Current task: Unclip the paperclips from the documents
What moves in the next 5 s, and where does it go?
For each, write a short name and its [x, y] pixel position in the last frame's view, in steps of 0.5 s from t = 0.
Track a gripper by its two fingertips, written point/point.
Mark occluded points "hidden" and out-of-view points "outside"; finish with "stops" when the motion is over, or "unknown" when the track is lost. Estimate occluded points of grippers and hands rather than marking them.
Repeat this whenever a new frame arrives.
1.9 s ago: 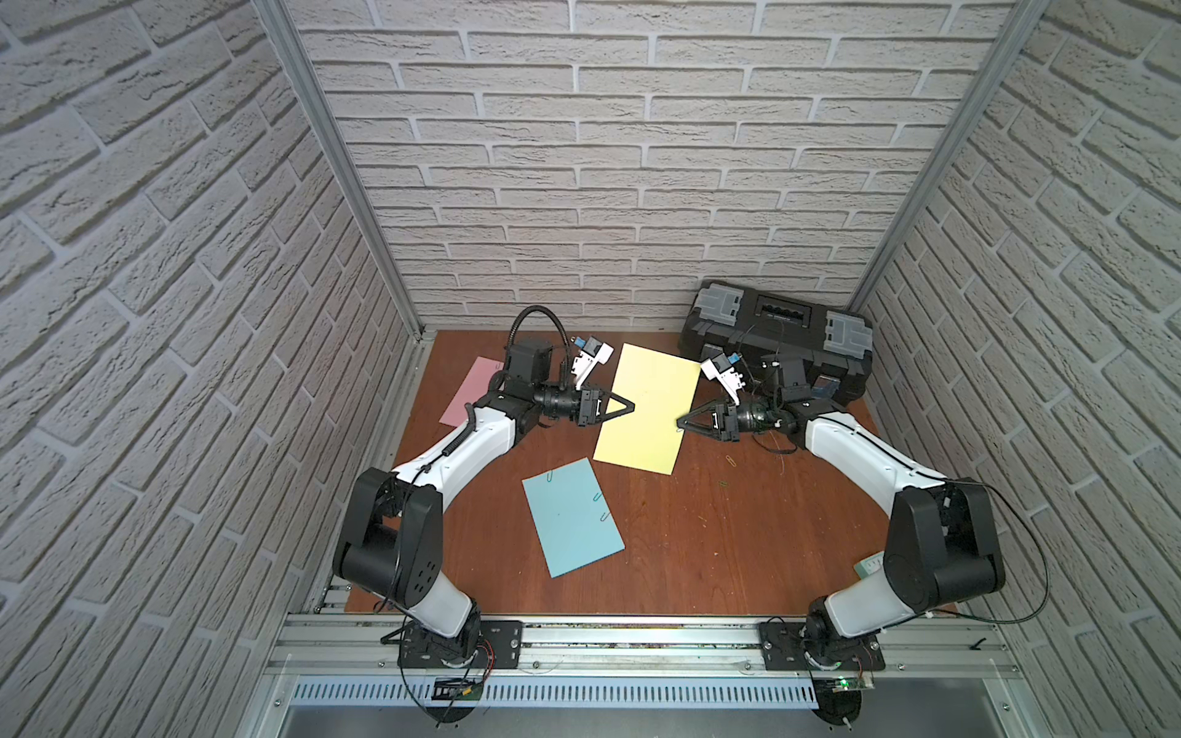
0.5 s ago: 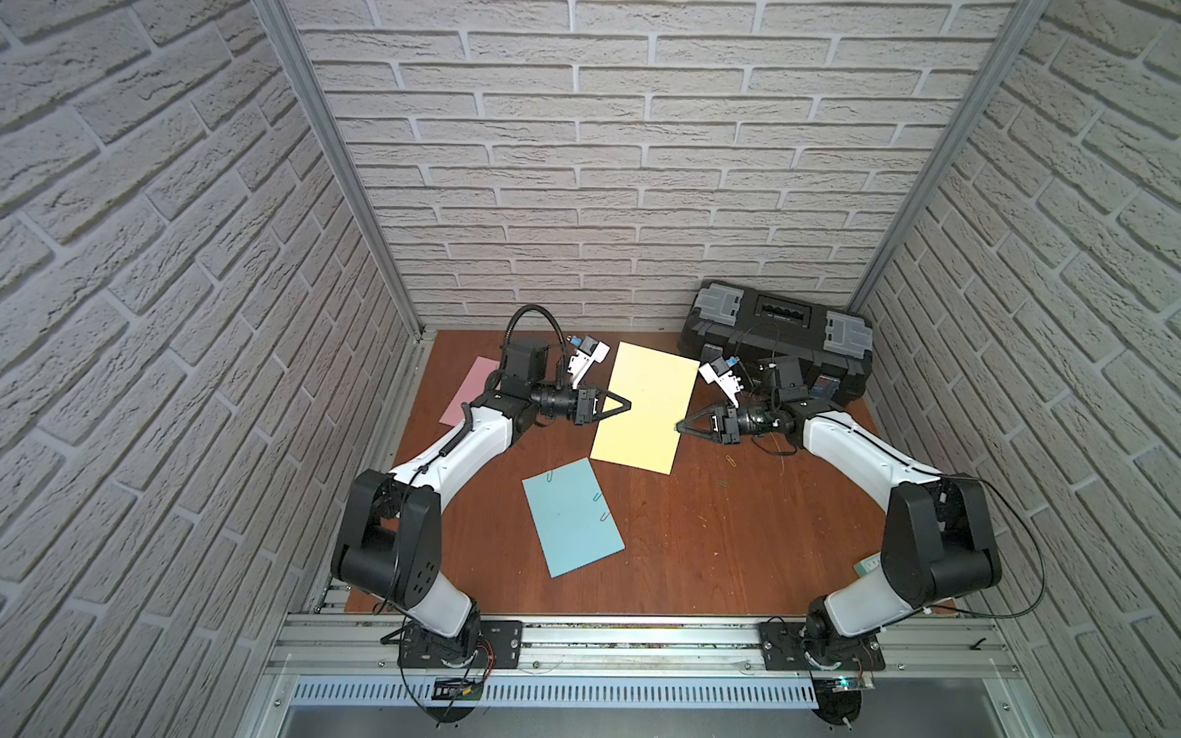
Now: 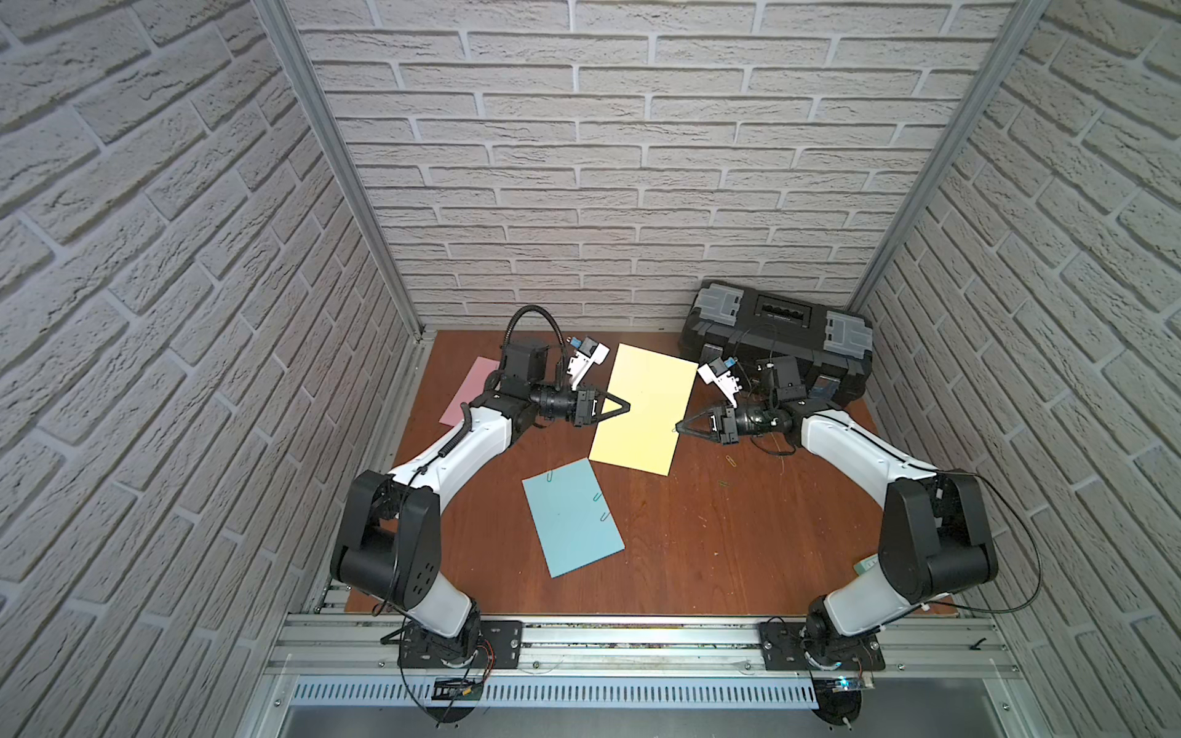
yellow paper sheet: [644, 408] [642, 407] [642, 406] [641, 406] [639, 406] [638, 404] [637, 403] [636, 401] [635, 401] [633, 395] [630, 381]
blue paperclip: [675, 426] [675, 426] [675, 426] [675, 426] [675, 426] [694, 448] [717, 476] [724, 487] [726, 493] stops
robot's left gripper: [628, 407]/[628, 407] [626, 406]/[626, 406] [626, 406]/[626, 406] [625, 406]/[626, 406] [624, 407]/[624, 407] [622, 407]/[622, 407] [622, 406]/[622, 406] [622, 404]/[622, 404] [623, 402]/[623, 402] [625, 393]/[625, 393] [624, 378]/[624, 378]
robot's right gripper: [677, 427]/[678, 427] [679, 425]/[679, 425] [679, 424]/[679, 424] [677, 425]/[677, 425] [680, 424]/[680, 424] [691, 426]/[691, 426] [725, 468]/[725, 469] [732, 490]/[732, 490] [734, 495]/[742, 500] [735, 483]/[747, 490] [730, 467]/[746, 474]

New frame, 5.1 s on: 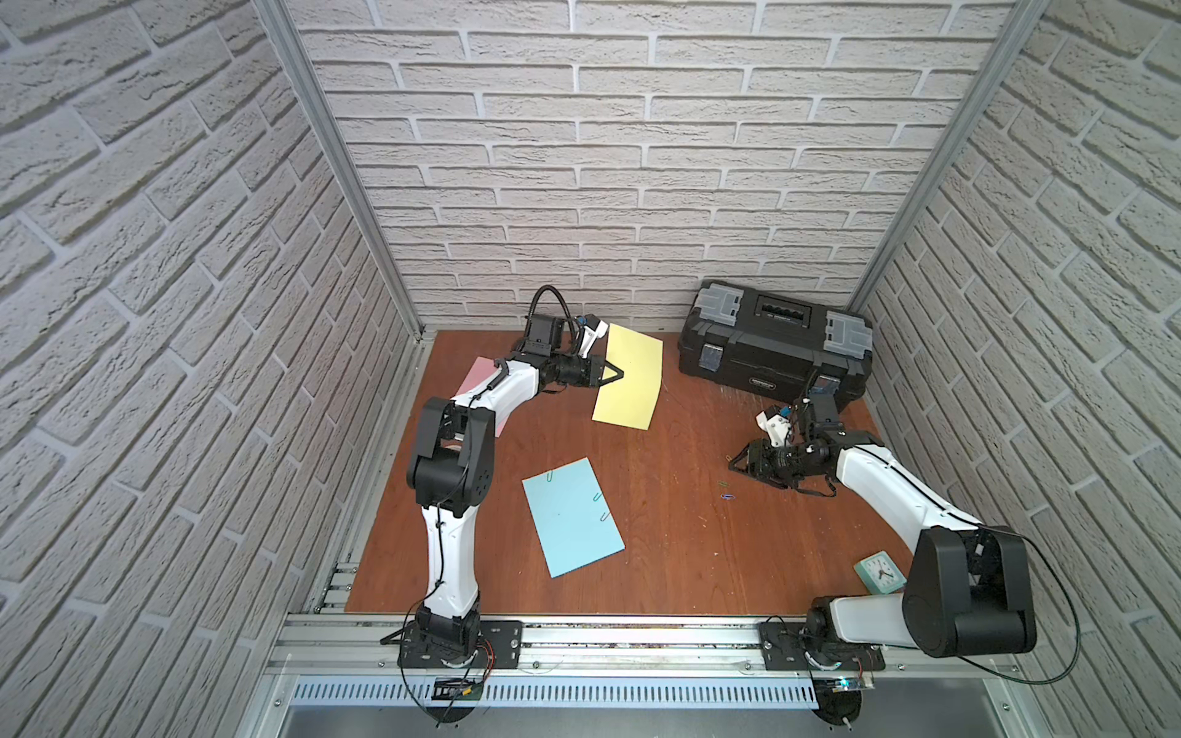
light blue paper sheet: [572, 517] [572, 517] [572, 517] [572, 517] [581, 513] [592, 508] [603, 504] [608, 502] [611, 501] [621, 498] [627, 498]
yellowish paperclip: [550, 478] [550, 478] [550, 478] [550, 478] hidden hidden hidden hidden [595, 461] [609, 458] [616, 458]
robot's left gripper: [622, 374]/[622, 374] [614, 378]/[614, 378] [590, 386]/[604, 384] [558, 408]/[583, 406] [544, 462]/[574, 460] [560, 507]/[588, 503] [603, 491]/[628, 491] [610, 483]/[636, 483] [567, 502]/[595, 497] [589, 497]/[616, 492] [593, 495]/[619, 490]
robot's right gripper: [730, 466]/[745, 474] [726, 464]/[743, 471] [723, 464]/[739, 471] [714, 461]/[731, 467] [705, 454]/[722, 460] [703, 454]/[721, 459] [704, 454]/[721, 459] [698, 456]/[716, 461] [680, 465]/[697, 469] [669, 470]/[687, 473] [665, 475]/[683, 478]

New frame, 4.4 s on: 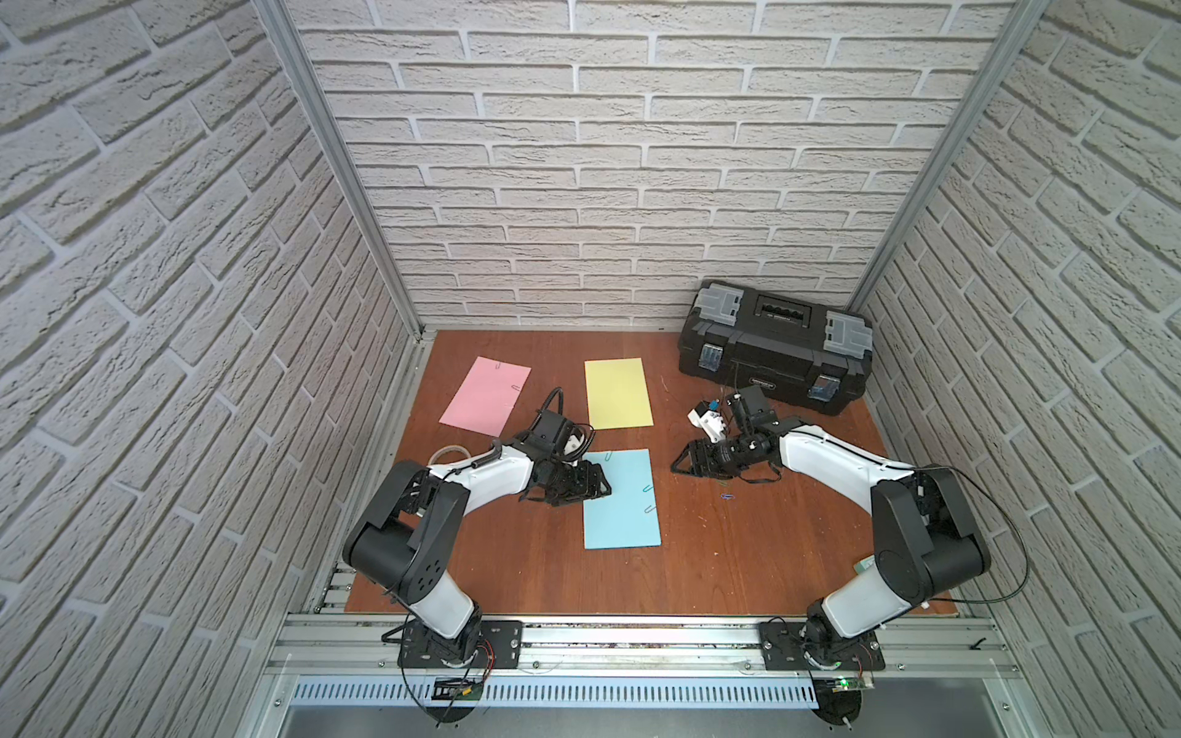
light blue paper sheet: [620, 498] [626, 498] [632, 498] [636, 497] [636, 496] [634, 495] [633, 494] [631, 489] [631, 479] [637, 470] [639, 469]
yellowish paperclip: [607, 458] [615, 458] [623, 458] [627, 455] [626, 452] [622, 448] [619, 446] [621, 441] [625, 431] [632, 419] [635, 419]
robot's left gripper: [582, 498]/[609, 493] [596, 497]/[623, 492] [591, 485]/[617, 480] [600, 486]/[625, 482] [602, 486]/[627, 482] [604, 487]/[628, 482] [607, 489]/[629, 485] [613, 487]/[623, 485] [618, 470]/[624, 469] [629, 463]/[634, 462] [629, 463]/[634, 462]
robot's right gripper: [672, 469]/[689, 472] [666, 474]/[684, 477] [657, 480]/[676, 483] [649, 481]/[670, 482] [644, 480]/[664, 481] [632, 478]/[652, 480] [625, 473]/[644, 475] [624, 472]/[643, 474] [642, 453]/[660, 456] [638, 439]/[649, 441] [639, 442]/[641, 443]

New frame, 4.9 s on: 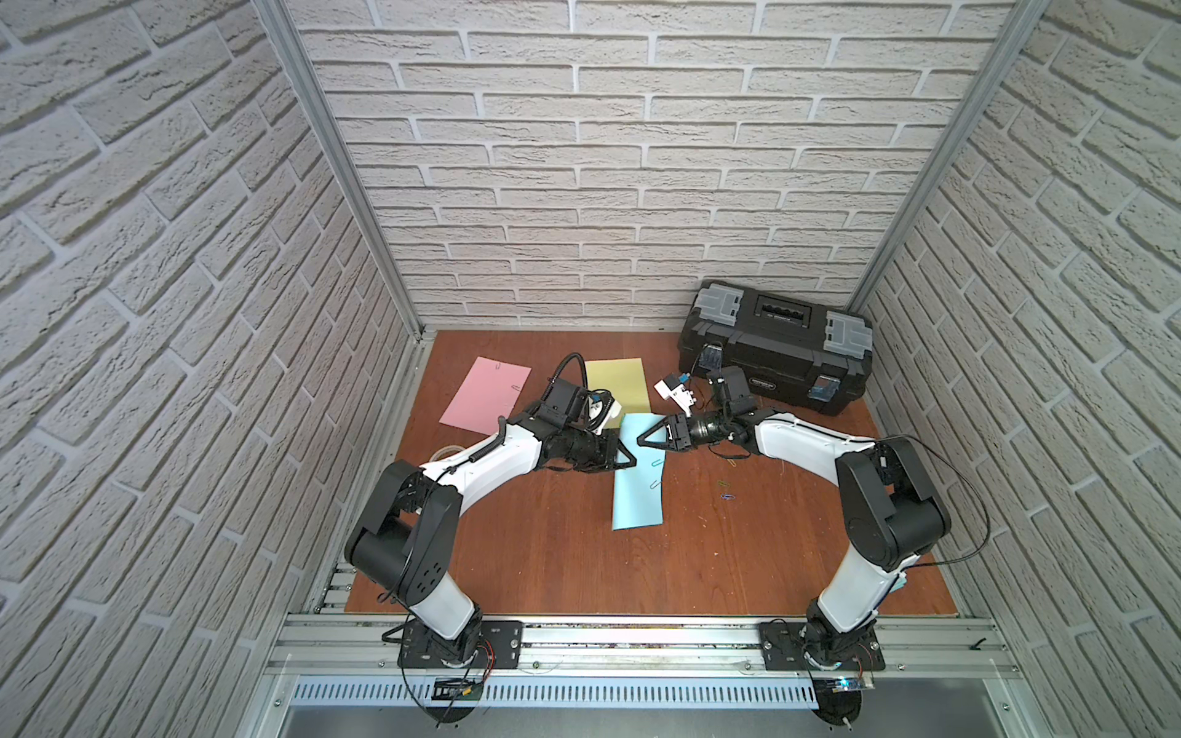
light blue paper sheet: [638, 470] [640, 463] [642, 455] [644, 448] [642, 446] [640, 446] [640, 446] [636, 450] [621, 456] [624, 466] [627, 473]
yellowish paperclip: [635, 421] [633, 411] [632, 402] [631, 395] [629, 393] [629, 397] [633, 397] [634, 400] [632, 408] [640, 420] [642, 425]
robot's left gripper: [629, 464]/[634, 463] [616, 456]/[634, 453] [593, 427]/[611, 425] [605, 414]/[618, 416] [615, 414]/[626, 416] [618, 413]/[624, 414] [627, 411]/[630, 412] [627, 416]/[627, 416] [624, 421]/[624, 421] [630, 437]/[630, 437] [634, 443]/[634, 443]
robot's right gripper: [638, 441]/[642, 442] [642, 443]/[642, 443] [653, 427]/[653, 427] [654, 423]/[654, 423] [653, 422]/[653, 422] [655, 424]/[655, 424] [655, 425]/[655, 425] [656, 428]/[657, 428] [666, 428]/[675, 423] [658, 418]/[666, 406] [640, 432]/[642, 419]

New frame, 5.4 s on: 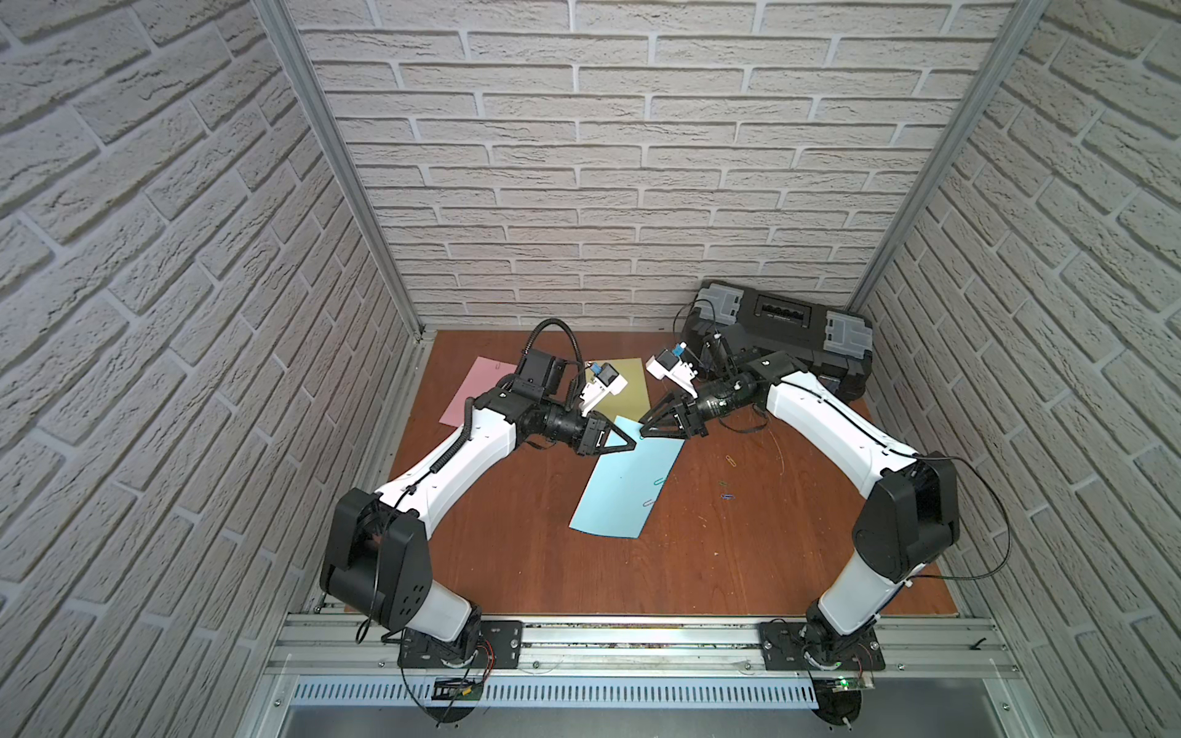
yellowish paperclip: [642, 430] [642, 432] [643, 433] [644, 431] [644, 430] [644, 428] [646, 428] [646, 428] [647, 428] [657, 417] [675, 420]
robot's right gripper: [642, 433]/[641, 425] [643, 434]/[642, 431] [645, 431]/[644, 430] [646, 429]/[646, 428] [646, 427]/[646, 427] [647, 425]/[647, 425] [648, 424]/[648, 424] [648, 424]/[648, 424] [649, 423]/[649, 423] [659, 411]/[659, 411] [663, 406]/[663, 406]

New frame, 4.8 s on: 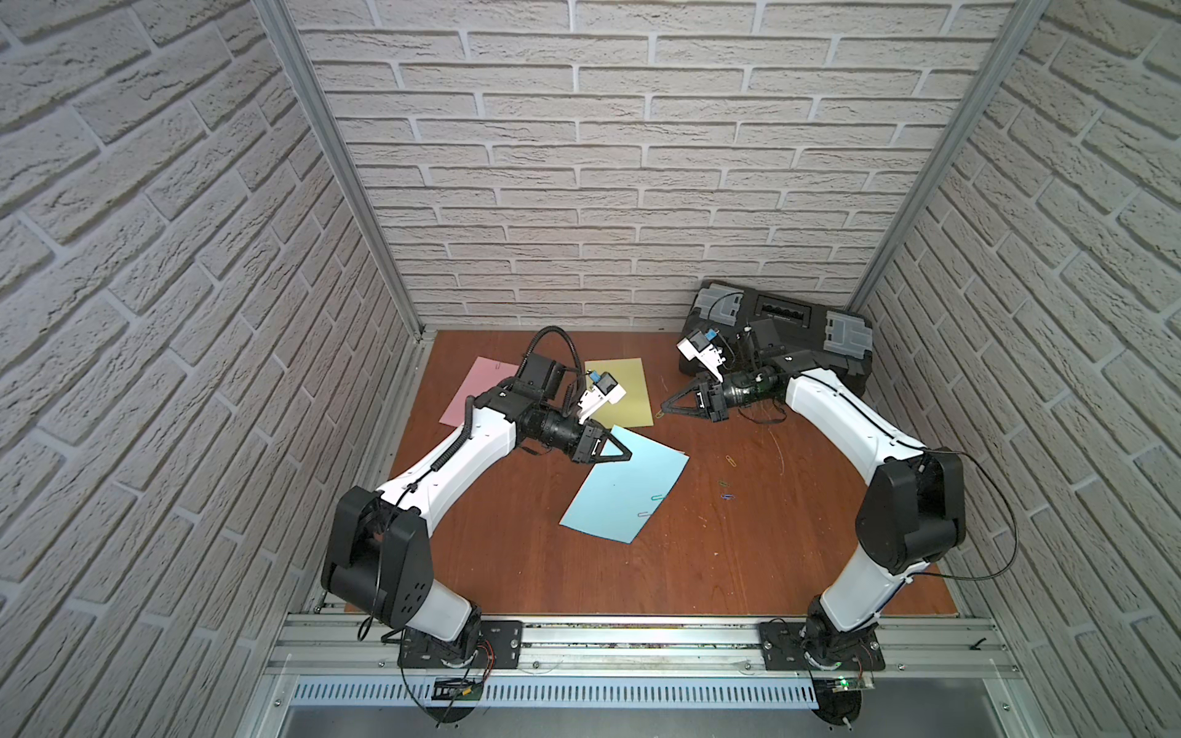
light blue paper sheet: [626, 485] [625, 478] [624, 470] [624, 457] [625, 450] [626, 439] [627, 429] [634, 426] [637, 421] stops
yellowish paperclip: [664, 410] [692, 436] [720, 462] [728, 466] stops
robot's left gripper: [629, 456]/[629, 456] [627, 451]/[627, 451] [626, 440]/[626, 440] [625, 431]/[625, 431] [625, 423]/[625, 423] [624, 409]/[624, 409] [622, 402]/[622, 402] [626, 394]/[626, 394] [625, 391]/[625, 392] [621, 392]/[626, 398] [631, 401]/[631, 401]
robot's right gripper: [664, 407]/[664, 407] [677, 424]/[677, 424] [722, 468]/[723, 468] [728, 467]/[730, 468] [727, 466]/[738, 470] [690, 436]/[702, 433] [671, 416]/[675, 406] [658, 409]/[656, 401] [657, 402]/[657, 402] [657, 387]/[657, 387] [657, 389]/[657, 388]

